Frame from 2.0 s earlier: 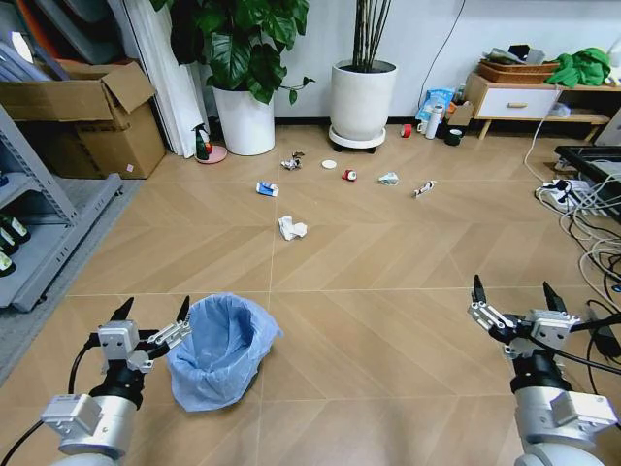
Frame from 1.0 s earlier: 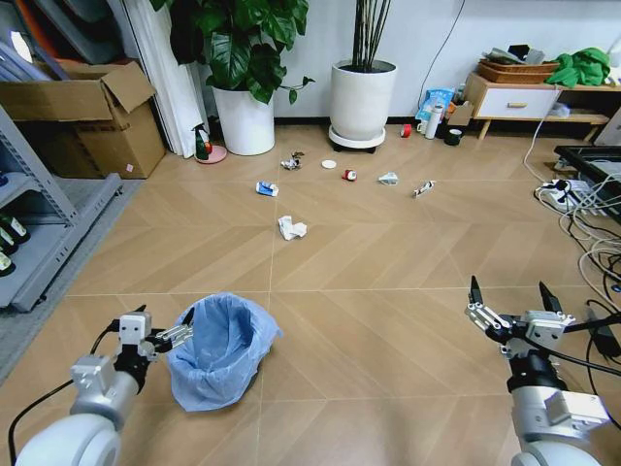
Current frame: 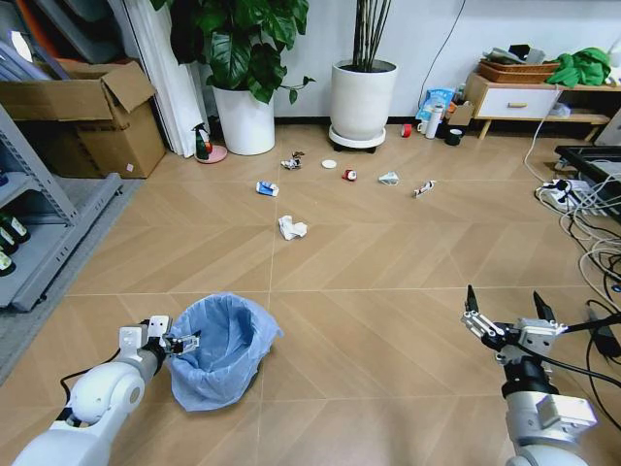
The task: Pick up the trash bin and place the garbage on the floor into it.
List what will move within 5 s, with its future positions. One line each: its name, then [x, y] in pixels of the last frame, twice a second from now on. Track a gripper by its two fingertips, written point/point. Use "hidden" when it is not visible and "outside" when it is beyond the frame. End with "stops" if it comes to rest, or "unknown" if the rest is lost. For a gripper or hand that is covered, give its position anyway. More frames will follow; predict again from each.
trash bin with blue liner: [222, 351] [222, 351] [227, 351] [223, 320] [217, 297] [219, 292] [225, 295] [228, 296] [230, 297] stops
crumpled white paper: [292, 228] [292, 228] [292, 228] [292, 228] [292, 228] [292, 228] [292, 233] [297, 248] [306, 266] [314, 284] [325, 305]
flattened blue and white paper cup: [267, 188] [267, 188] [267, 188] [267, 188] [267, 188] [267, 188] [267, 192] [270, 203] [276, 215] [281, 227] [288, 241]
crumpled printed paper scrap: [292, 161] [292, 161] [292, 161] [292, 161] [292, 161] [292, 161] [293, 164] [297, 172] [303, 182] [309, 191] [316, 201]
robot's left gripper: [165, 333]/[199, 334] [173, 334]/[194, 334] [186, 334]/[188, 334] [181, 318]/[182, 318] [157, 281]/[158, 281] [164, 288]/[165, 288] [168, 288]/[169, 288] [172, 288]/[173, 287] [175, 288]/[176, 287] stops
robot's right gripper: [530, 293]/[473, 289] [528, 294]/[472, 289] [530, 293]/[474, 288] [536, 289]/[478, 283] [542, 281]/[483, 277] [546, 276]/[486, 272] [541, 278]/[482, 274] stops

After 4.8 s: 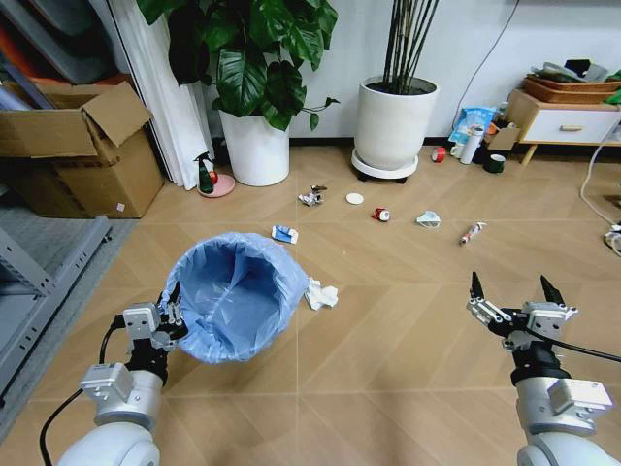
trash bin with blue liner: [234, 297] [235, 299] [234, 299] [230, 298] [222, 301] [215, 304] [215, 304] [215, 303] [220, 305] [231, 313] [252, 329]
crumpled white paper: [319, 294] [333, 322] [351, 356] [366, 387] [367, 390] [366, 388] [365, 388] [362, 387] [366, 364] [384, 270] [305, 254]
flattened blue and white paper cup: [284, 234] [293, 253] [305, 274] [313, 294] stops
crumpled printed paper scrap: [312, 196] [321, 209] [333, 225] [342, 239] stops
robot's left gripper: [176, 288]/[177, 288] [178, 289]/[179, 289] [177, 289]/[178, 289] [175, 288]/[176, 288] [167, 297]/[167, 297] [158, 295]/[159, 295] [159, 294]/[160, 294] [158, 293]/[159, 293] [163, 295]/[164, 295] [177, 298]/[178, 298] [212, 314]/[212, 314]
robot's right gripper: [537, 278]/[478, 275] [536, 279]/[477, 276] [531, 281]/[474, 279] [517, 281]/[464, 281] [428, 305]/[398, 324] [379, 357]/[358, 379] [359, 365]/[340, 384] [348, 374]/[340, 381] [349, 365]/[349, 365] [377, 248]/[377, 248] [288, 212]/[288, 212]

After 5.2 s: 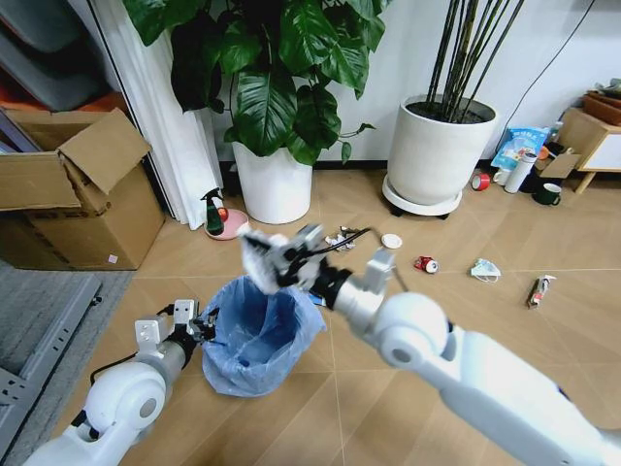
trash bin with blue liner: [260, 335] [253, 332] [246, 326] [240, 311] [241, 307] [243, 306] [243, 305] [241, 303] [238, 302] [234, 300] [232, 298]
crumpled white paper: [264, 261] [252, 319] [251, 322] [246, 305] [246, 301] [249, 299] [249, 298] [248, 297] [244, 295] [241, 294] [239, 293]
flattened blue and white paper cup: [313, 294] [313, 294] [313, 294] [313, 294] [314, 304] [316, 333] [318, 368] [319, 388] [317, 388] stops
crumpled printed paper scrap: [342, 240] [342, 240] [342, 240] [342, 240] [343, 247] [346, 266] [351, 289] [353, 303] stops
robot's left gripper: [216, 312]/[217, 312] [209, 309]/[209, 309] [202, 307]/[202, 307] [189, 291]/[190, 291] [190, 290]/[191, 290] [193, 288]/[194, 288] [193, 288]/[194, 288] [188, 286]/[189, 286] [182, 285]/[183, 285] stops
robot's right gripper: [246, 241]/[245, 241] [240, 276]/[227, 286] [272, 240]/[240, 258] [405, 243]/[370, 255] [430, 271]/[394, 281] [432, 270]/[395, 280] [419, 281]/[385, 293] [364, 332]/[342, 356] [336, 362]/[318, 389] [322, 375]/[307, 399] [313, 384]/[303, 398]

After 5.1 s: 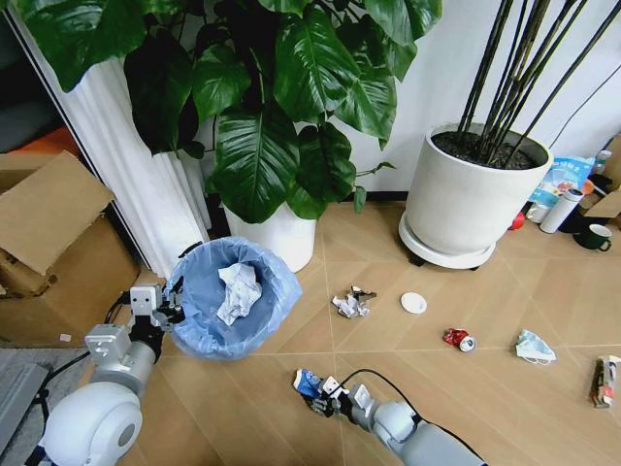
trash bin with blue liner: [232, 298] [232, 297] [233, 296] [233, 301] [246, 325] [261, 331] [258, 333] [257, 329] stops
crumpled white paper: [239, 292] [239, 291] [240, 290] [240, 296] [252, 320] [268, 329] [266, 331] [261, 332] [258, 325] stops
flattened blue and white paper cup: [312, 385] [310, 382] [312, 375] [335, 325] [368, 262] [298, 253] [262, 278] [262, 331] [260, 325] stops
crumpled printed paper scrap: [353, 303] [353, 303] [353, 303] [353, 303] [353, 303] [353, 303] [353, 303] [353, 303] [353, 303] [354, 306] [356, 319]
robot's left gripper: [180, 281]/[181, 281] [180, 279]/[181, 279] [181, 279]/[182, 279] [181, 279]/[182, 279] [200, 302]/[200, 302] [220, 303]/[220, 303] [218, 303]/[219, 304] [217, 299]/[218, 299] [210, 296]/[211, 296] [209, 298]/[210, 298] [213, 301]/[214, 302]
robot's right gripper: [312, 384]/[304, 397] [309, 387]/[306, 390] [311, 378]/[308, 381] [321, 348]/[318, 351] [365, 264]/[361, 267] [290, 256]/[286, 259] [262, 277]/[250, 289] [269, 265]/[240, 293] [339, 239]/[307, 255] [413, 276]/[380, 286] [441, 302]/[405, 311]

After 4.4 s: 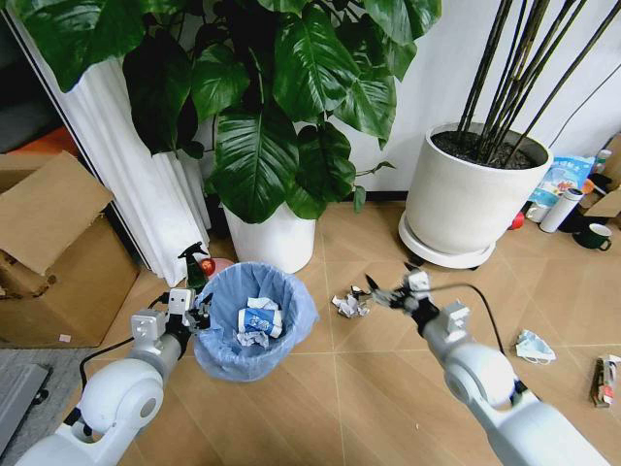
trash bin with blue liner: [255, 321] [257, 325] [259, 328] [260, 330] [257, 335] [257, 335] [258, 334] [258, 334] [258, 335] [262, 343] [275, 350]
crumpled white paper: [258, 322] [260, 326] [262, 329] [263, 331] [261, 336] [261, 336] [262, 335] [262, 335] [262, 336] [266, 344] [278, 352]
flattened blue and white paper cup: [260, 322] [262, 326] [264, 329] [265, 331] [263, 336] [263, 336] [264, 335] [264, 335] [264, 336] [268, 344] [281, 352]
crumpled printed paper scrap: [353, 303] [355, 316] [357, 330] [360, 345] [360, 345] [356, 346] [352, 347] [348, 348] [362, 323] [385, 285] [367, 272]
robot's left gripper: [209, 297]/[210, 297] [212, 300]/[213, 300] [214, 302]/[215, 302] [215, 304]/[215, 304] [211, 308]/[212, 309] [210, 309]/[211, 309] [210, 308]/[211, 308] [212, 307]/[213, 308] [212, 308]/[213, 308] [218, 315]/[218, 315] [236, 323]/[237, 323]
robot's right gripper: [405, 267]/[372, 278] [440, 300]/[404, 309] [437, 305]/[401, 314] [417, 324]/[391, 341] [384, 331]/[363, 348] [364, 344]/[344, 358] [356, 347]/[348, 352] [356, 344]/[355, 344] [367, 321]/[367, 321] [398, 283]/[397, 283] [387, 257]/[387, 257]

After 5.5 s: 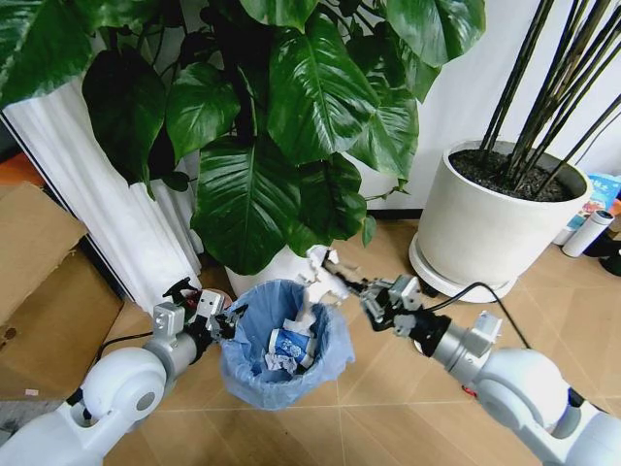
trash bin with blue liner: [285, 344] [284, 345] [282, 342] [279, 340] [280, 333] [284, 331] [288, 333] [288, 334] [276, 328] [261, 320] [251, 316]
crumpled white paper: [288, 348] [287, 349] [284, 348] [280, 345] [281, 337] [285, 336] [288, 338] [288, 339] [277, 333] [262, 326] [253, 322]
flattened blue and white paper cup: [292, 347] [291, 348] [288, 347] [281, 343] [283, 335] [286, 334] [289, 336] [289, 336] [278, 331] [263, 324] [254, 320]
crumpled printed paper scrap: [324, 282] [297, 308] [289, 331] [291, 337] [292, 330] [295, 328] [298, 330] [299, 330] [287, 324] [271, 316] [262, 312]
robot's left gripper: [244, 309]/[245, 309] [243, 309]/[243, 310] [241, 307]/[242, 308] [237, 305]/[238, 305] [238, 300]/[238, 300] [241, 300]/[242, 300] [243, 302]/[244, 302] [243, 302]/[244, 303] [243, 302]/[243, 302] [220, 294]/[220, 294] [201, 294]/[202, 294]
robot's right gripper: [341, 276]/[341, 276] [310, 292]/[306, 297] [307, 291]/[289, 316] [369, 248]/[336, 271] [450, 283]/[414, 290] [464, 298]/[428, 304] [465, 302]/[428, 308] [463, 303]/[426, 310] [449, 306]/[414, 316] [408, 322]/[382, 339] [358, 324]/[335, 339]

